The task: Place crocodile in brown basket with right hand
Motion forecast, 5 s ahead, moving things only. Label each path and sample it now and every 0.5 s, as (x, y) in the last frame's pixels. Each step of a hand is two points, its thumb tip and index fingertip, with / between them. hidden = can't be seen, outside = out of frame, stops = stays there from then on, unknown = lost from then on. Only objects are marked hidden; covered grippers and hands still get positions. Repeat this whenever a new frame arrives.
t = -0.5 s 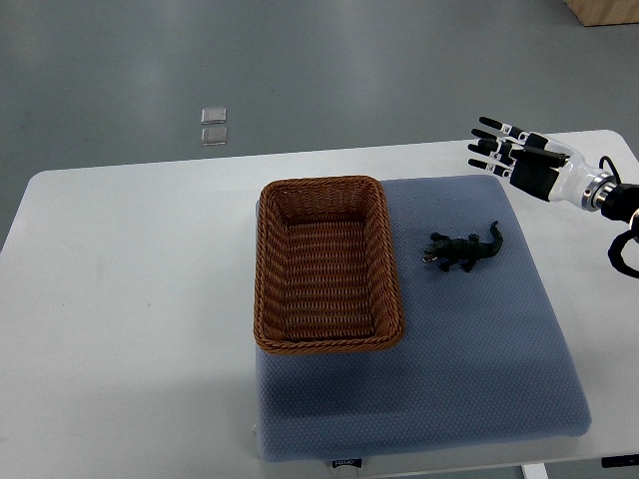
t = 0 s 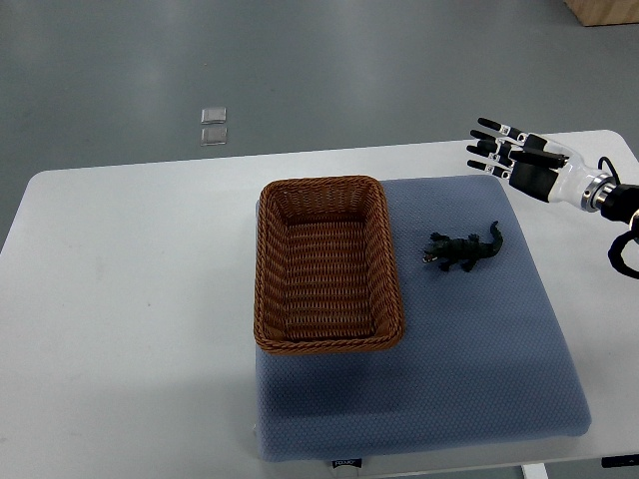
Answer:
dark toy crocodile: (463, 249) (463, 249) (463, 249) (463, 249) (463, 249) (463, 249) (463, 247) (462, 242) (460, 239) (459, 232) (458, 214)
right robot hand: (510, 155)/(479, 121) (487, 181)/(459, 137) (464, 208)/(439, 153) (477, 238)/(434, 182) (467, 258)/(422, 203) (464, 267)/(420, 211) (465, 265)/(426, 217) (464, 256)/(432, 224) (463, 254)/(434, 222) (462, 248)/(435, 216) (462, 230)/(434, 199)

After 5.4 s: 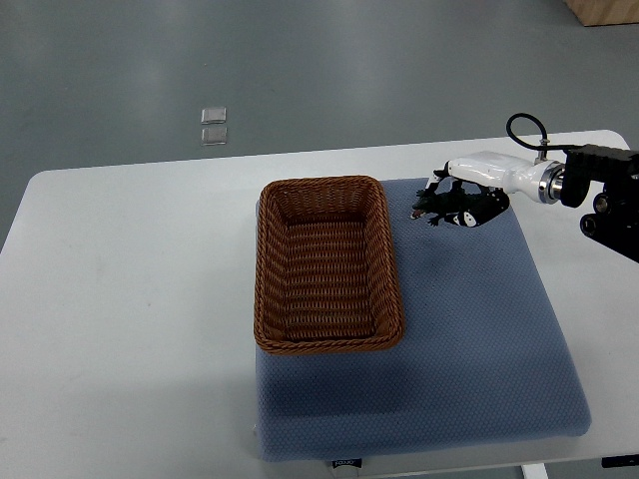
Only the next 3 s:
dark toy crocodile: (451, 204) (399, 196) (341, 218) (332, 260) (327, 271) stops
right robot hand: (456, 220)/(428, 188) (406, 211)/(376, 180) (351, 234)/(314, 203) (347, 260)/(295, 215) (354, 238)/(299, 172) (428, 207)/(383, 158) (486, 182)/(448, 147)

